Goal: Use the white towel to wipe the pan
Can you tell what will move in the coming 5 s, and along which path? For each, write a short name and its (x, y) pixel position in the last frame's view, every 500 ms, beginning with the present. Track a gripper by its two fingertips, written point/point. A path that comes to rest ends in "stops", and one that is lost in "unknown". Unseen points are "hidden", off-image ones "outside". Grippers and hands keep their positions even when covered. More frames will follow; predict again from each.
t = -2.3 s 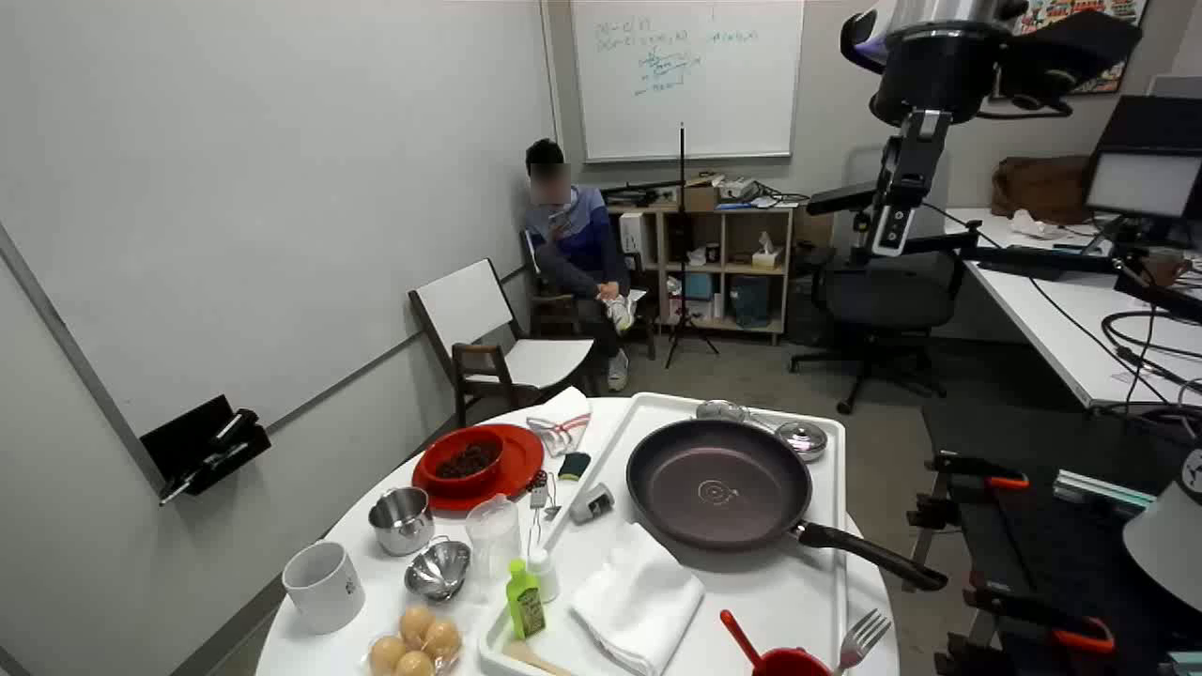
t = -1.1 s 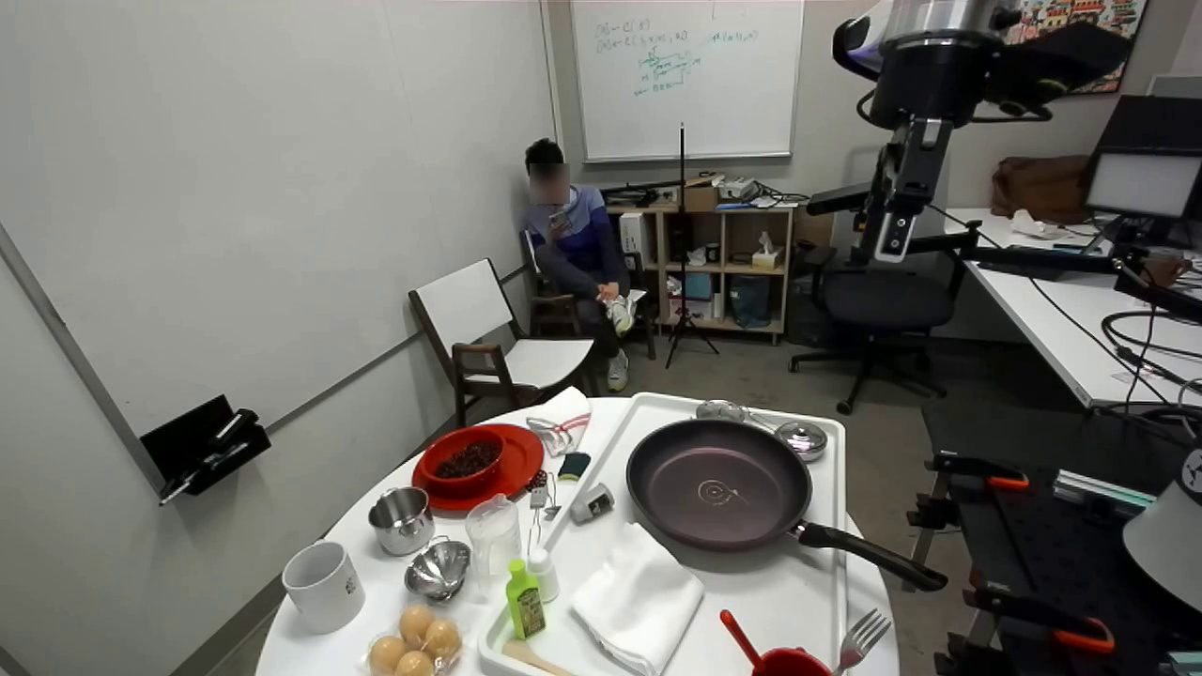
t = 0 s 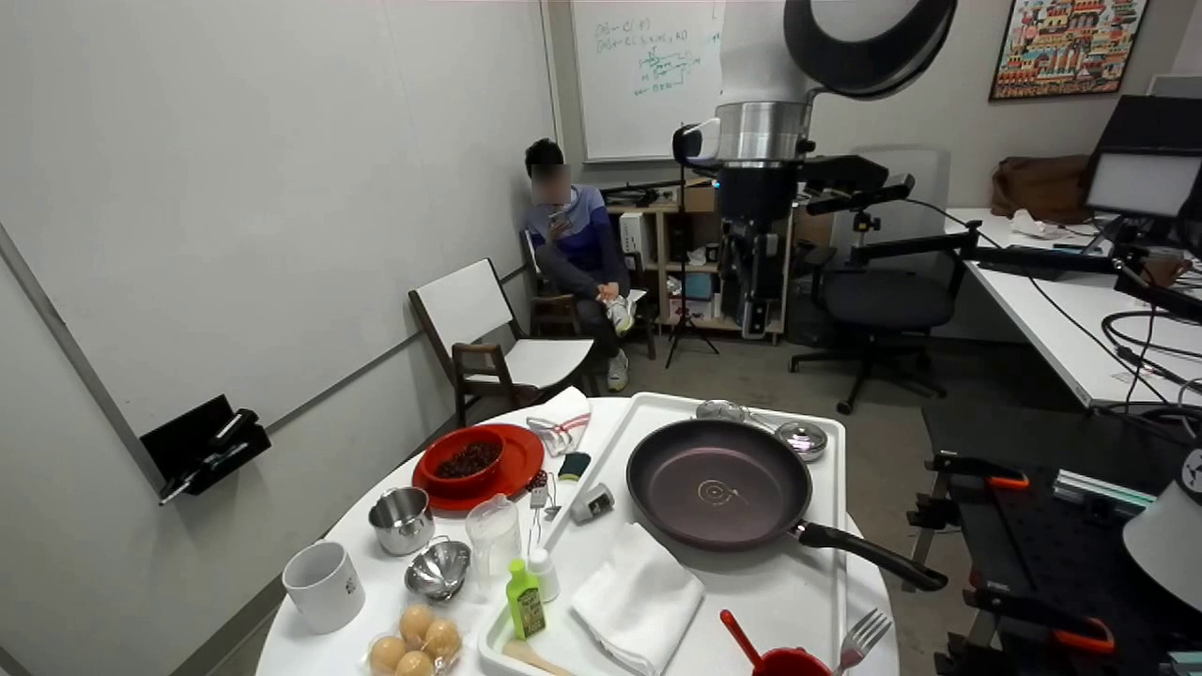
gripper: (727, 312)/(749, 336) (715, 322)/(733, 347) (694, 338)/(727, 363) (633, 378)/(678, 408) (619, 420)/(661, 453) (624, 430)/(665, 463) (634, 463)/(681, 495) (621, 509)/(673, 542) (604, 543)/(656, 576) (601, 548)/(646, 585) (601, 550)/(646, 587)

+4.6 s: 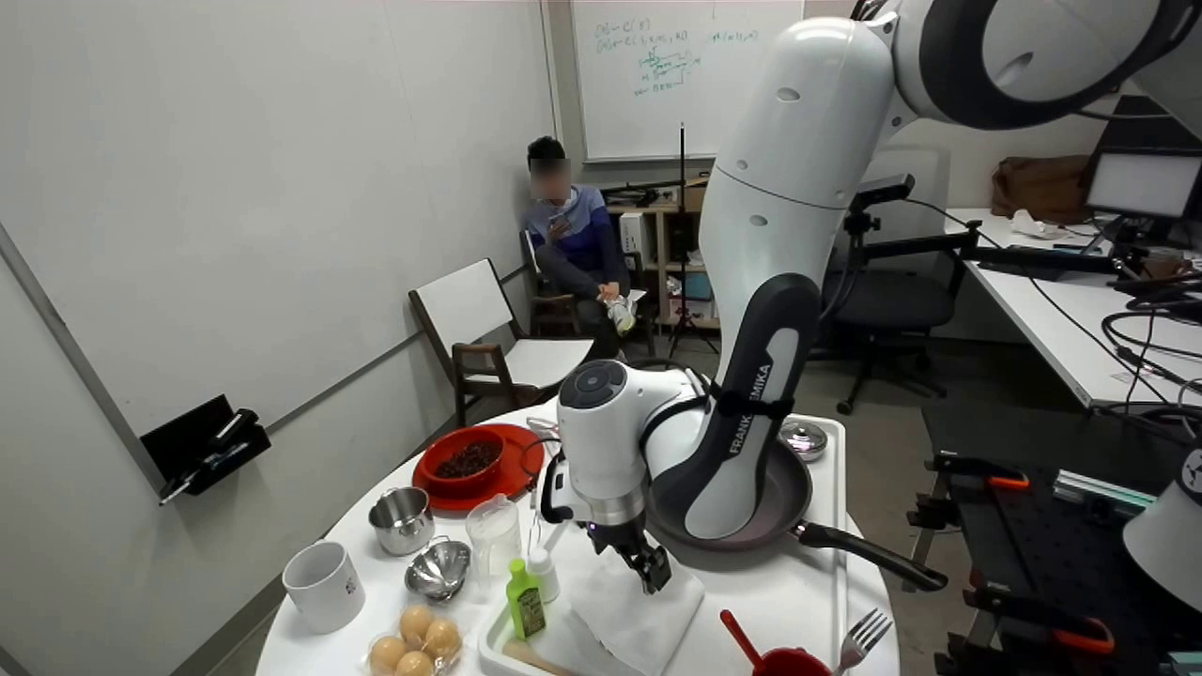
white towel: (637, 601) (637, 601) (637, 601) (639, 603) (638, 607) (629, 612) (617, 597) (619, 554) (638, 491) (662, 460) (682, 466)
gripper: (601, 549)/(646, 586) (602, 552)/(648, 589) (608, 563)/(655, 600) (621, 574)/(666, 608) (626, 585)/(647, 602) (627, 590)/(635, 596) (609, 584)/(616, 591) (608, 524)/(615, 531) (633, 471)/(638, 478) (664, 441)/(666, 448) (684, 449)/(685, 456)

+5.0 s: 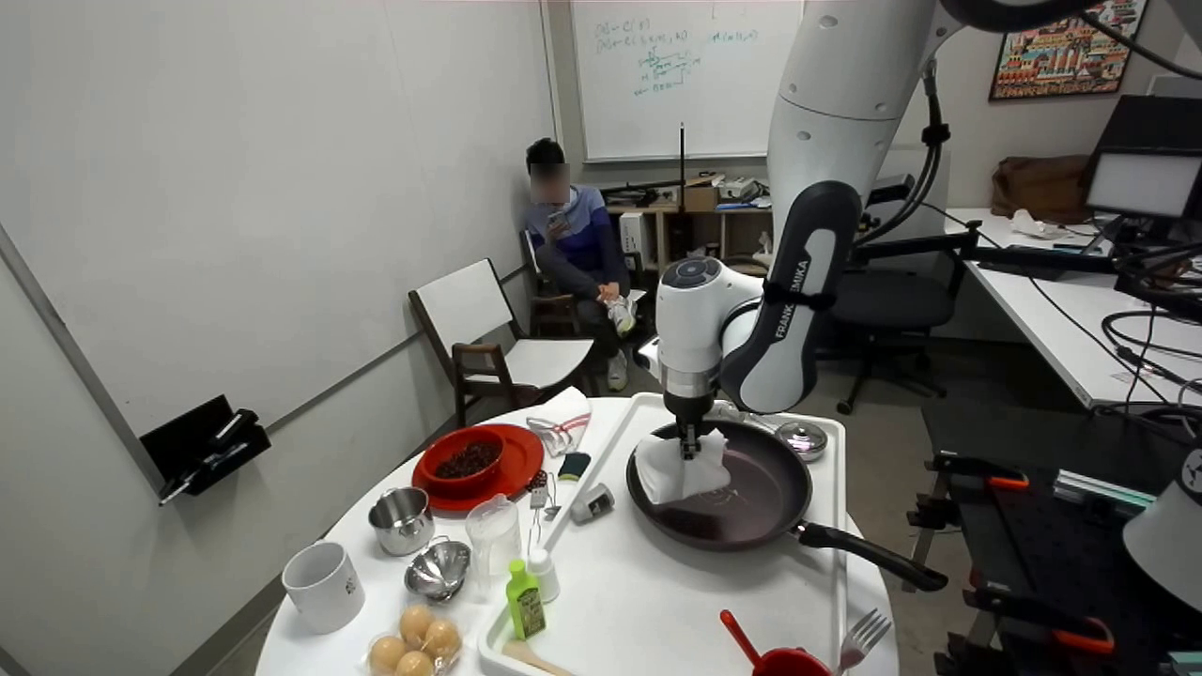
white towel: (682, 466) (683, 464) (683, 462) (681, 463) (679, 467) (679, 471) (678, 475) (675, 486) (693, 501) (720, 508) (737, 500)
gripper: (684, 449)/(685, 456) (687, 445)/(687, 452) (688, 445)/(687, 452) (682, 451)/(681, 458) (693, 441)/(692, 447) (689, 450)/(688, 457) (682, 461)/(682, 468) (679, 476)/(678, 484) (693, 495)/(695, 503) (720, 501)/(723, 508) (740, 487)/(743, 494)

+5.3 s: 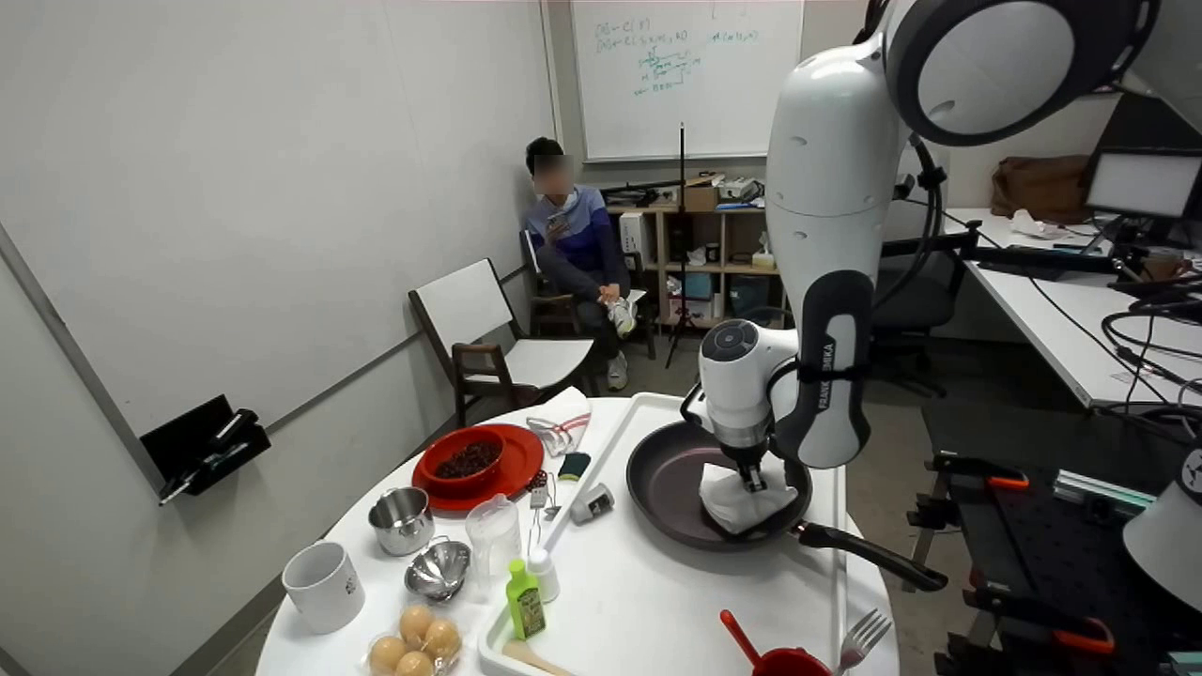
white towel: (746, 496) (747, 476) (745, 463) (735, 455) (719, 448) (700, 447) (687, 455) (674, 464) (668, 473) (668, 481) (679, 491)
gripper: (745, 480)/(748, 487) (748, 462)/(750, 468) (746, 450)/(747, 457) (738, 444)/(738, 451) (722, 437)/(722, 443) (704, 432)/(704, 438) (693, 440)/(692, 446) (678, 447)/(678, 454) (671, 461)/(671, 468) (668, 481)/(668, 488) (675, 497)/(676, 504)

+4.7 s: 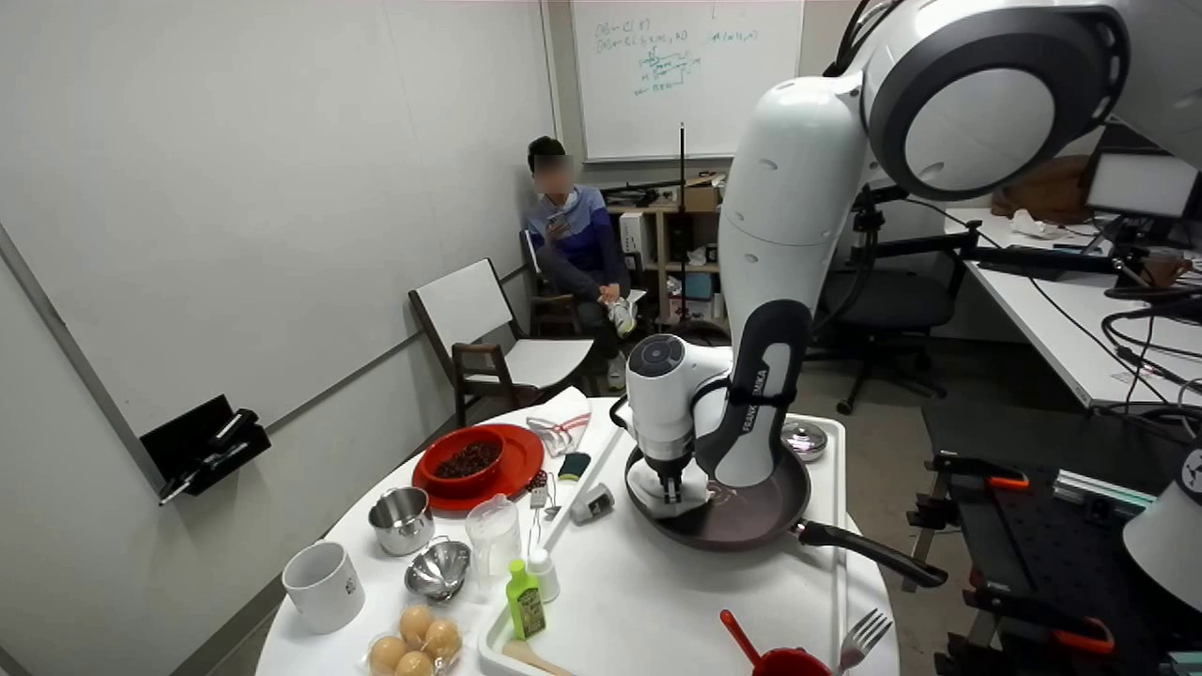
white towel: (669, 486) (688, 495) (707, 504) (729, 501) (743, 487) (742, 470) (733, 459) (722, 452) (711, 449) (714, 462) (715, 488)
gripper: (670, 488)/(670, 495) (683, 506)/(686, 514) (707, 510)/(711, 517) (731, 497)/(734, 504) (744, 479)/(747, 486) (741, 458)/(744, 465) (738, 452)/(739, 458) (728, 443)/(729, 449) (714, 439)/(714, 446) (715, 457)/(716, 464) (717, 482)/(719, 489)

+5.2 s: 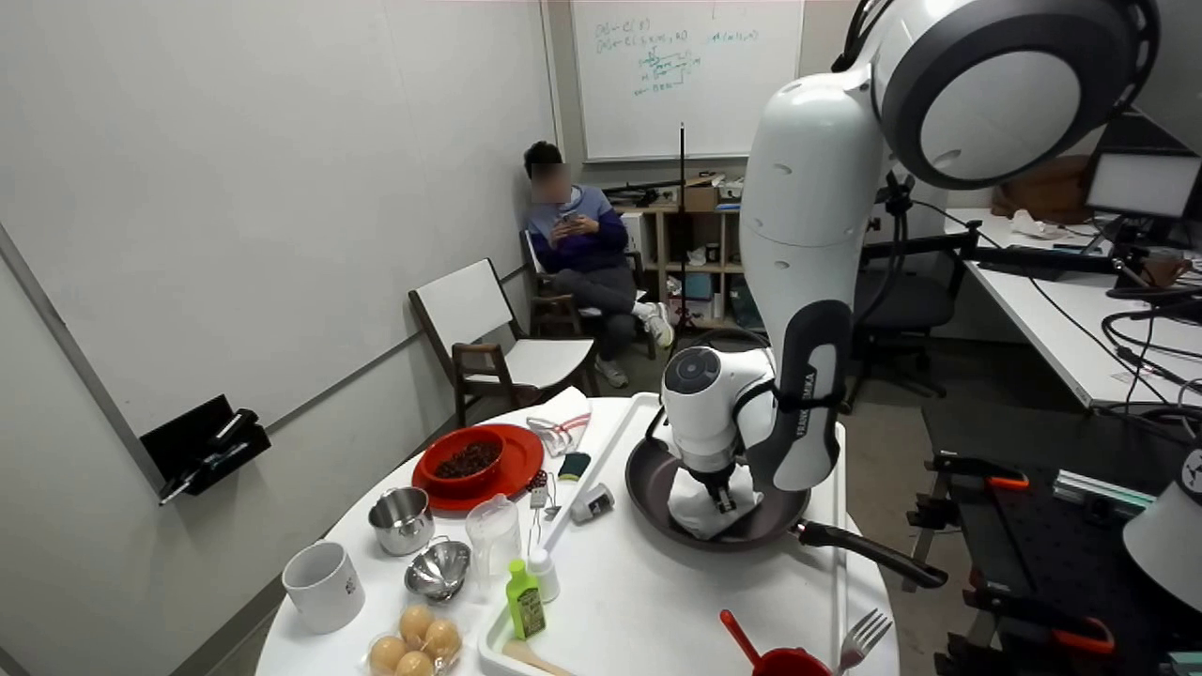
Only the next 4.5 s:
white towel: (714, 501) (718, 511) (731, 509) (742, 493) (751, 477) (745, 467) (732, 458) (710, 453) (685, 464) (672, 475)
gripper: (715, 494)/(718, 502) (717, 518)/(721, 525) (731, 513)/(735, 521) (750, 490)/(754, 497) (751, 464)/(754, 471) (746, 459)/(748, 466) (734, 450)/(735, 457) (712, 444)/(713, 451) (686, 456)/(686, 462) (674, 468)/(674, 475)

